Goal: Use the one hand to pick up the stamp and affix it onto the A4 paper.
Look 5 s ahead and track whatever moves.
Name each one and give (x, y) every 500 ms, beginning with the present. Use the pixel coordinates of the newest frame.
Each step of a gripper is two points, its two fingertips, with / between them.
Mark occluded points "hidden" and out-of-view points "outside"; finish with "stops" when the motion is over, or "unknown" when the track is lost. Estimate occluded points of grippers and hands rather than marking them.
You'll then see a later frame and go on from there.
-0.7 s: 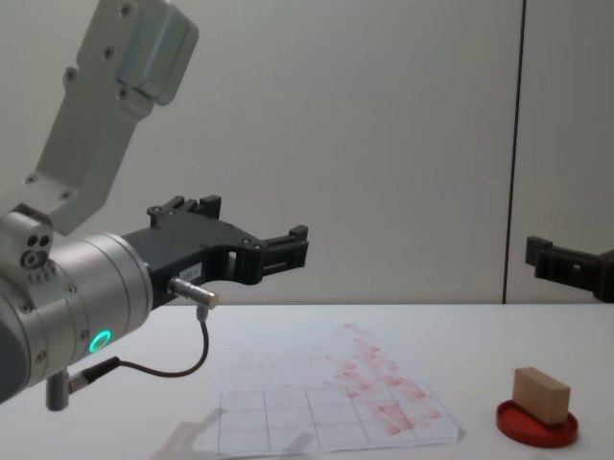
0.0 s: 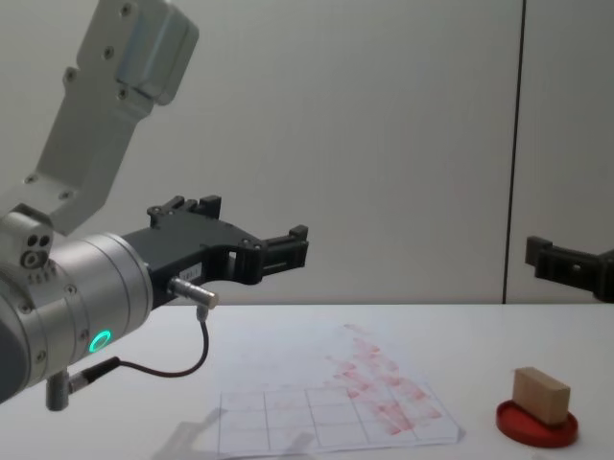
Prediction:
wooden block stamp: (541, 396) (541, 396) (541, 396) (541, 396) (541, 396) (542, 398) (542, 402) (537, 399) (501, 347) (430, 285) (366, 327)
round red ink pad: (536, 424) (536, 424) (536, 424) (536, 424) (536, 424) (537, 424) (537, 426) (530, 422) (520, 416) stops
right gripper: (531, 250)/(612, 239) (531, 265)/(612, 252) (530, 280)/(612, 265) (526, 325)/(598, 313) (522, 370)/(583, 360) (526, 394)/(573, 385) (536, 404)/(567, 396) (536, 404)/(558, 396) (500, 350)/(522, 343) (429, 286)/(450, 280) (365, 328)/(385, 321)

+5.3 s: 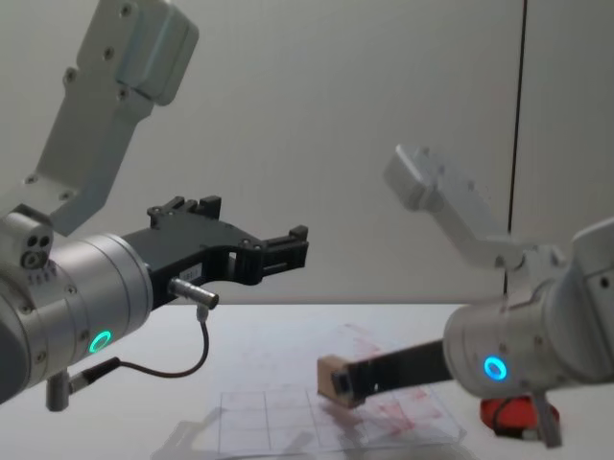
wooden block stamp: (341, 381) (335, 406) (339, 402) (344, 378) (394, 273) (440, 295) (487, 316) (523, 344) (546, 383) (568, 421) (581, 445)
round red ink pad: (520, 415) (516, 427) (515, 429) (524, 407) (520, 414) stops
right gripper: (339, 382)/(359, 374) (333, 415)/(354, 404) (336, 431)/(358, 419) (342, 404)/(364, 393) (389, 294)/(411, 287) (434, 317)/(456, 308) (479, 339)/(501, 330) (503, 340)/(532, 330) (493, 308)/(541, 298) (484, 275)/(549, 266) (478, 256)/(555, 247)

